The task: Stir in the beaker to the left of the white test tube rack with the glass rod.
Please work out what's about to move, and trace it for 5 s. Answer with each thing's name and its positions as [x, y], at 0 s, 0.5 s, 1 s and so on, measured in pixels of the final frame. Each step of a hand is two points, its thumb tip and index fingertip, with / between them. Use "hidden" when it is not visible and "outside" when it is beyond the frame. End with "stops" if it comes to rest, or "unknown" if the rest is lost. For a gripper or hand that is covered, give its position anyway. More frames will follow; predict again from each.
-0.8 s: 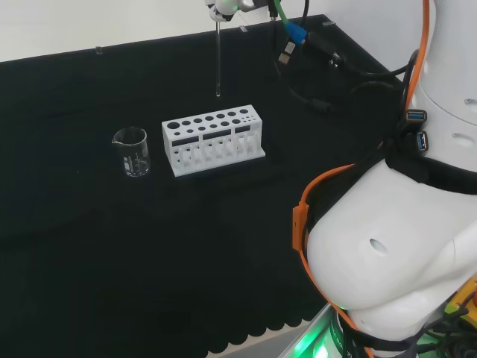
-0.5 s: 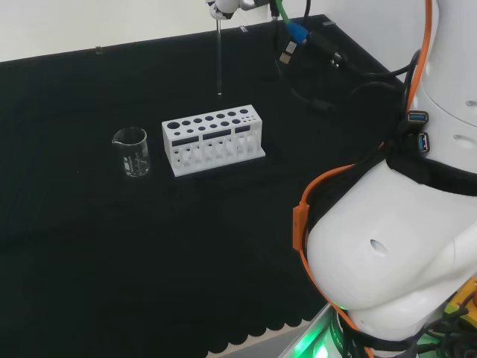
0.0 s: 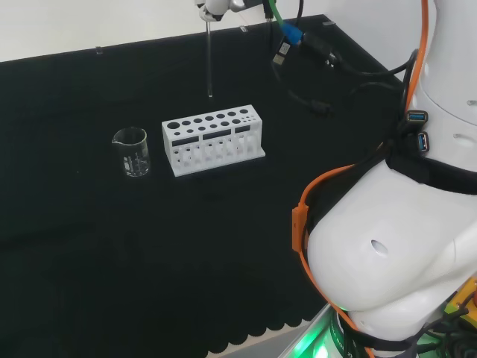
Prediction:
glass rod: [209, 54] [193, 57] [177, 60] [158, 65] [126, 79] [104, 89] [108, 89] [116, 90] [123, 97] [124, 105] [124, 113]
robot hand: [213, 16]/[206, 17] [196, 19]/[189, 20] [180, 22]/[172, 22] [159, 26]/[151, 27] [126, 39]/[117, 41] [103, 50]/[94, 51] [107, 49]/[98, 51] [115, 51]/[106, 52] [123, 57]/[114, 59] [125, 66]/[116, 68] [124, 74]/[116, 76]

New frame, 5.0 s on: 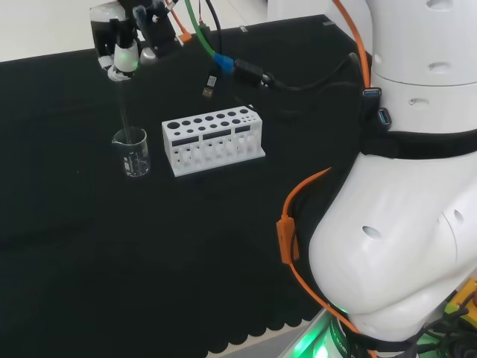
glass rod: [124, 113] [127, 115] [130, 118] [140, 113] [141, 116] [132, 117] [123, 118] [132, 115] [141, 118] [139, 122] [131, 124]
robot hand: [124, 74]/[116, 76] [128, 77]/[119, 79] [131, 80]/[123, 82] [150, 76]/[141, 77] [147, 78]/[138, 80] [135, 79]/[126, 82] [122, 80]/[114, 82] [134, 77]/[126, 79] [148, 80]/[139, 82] [145, 84]/[136, 86] [133, 87]/[125, 89]

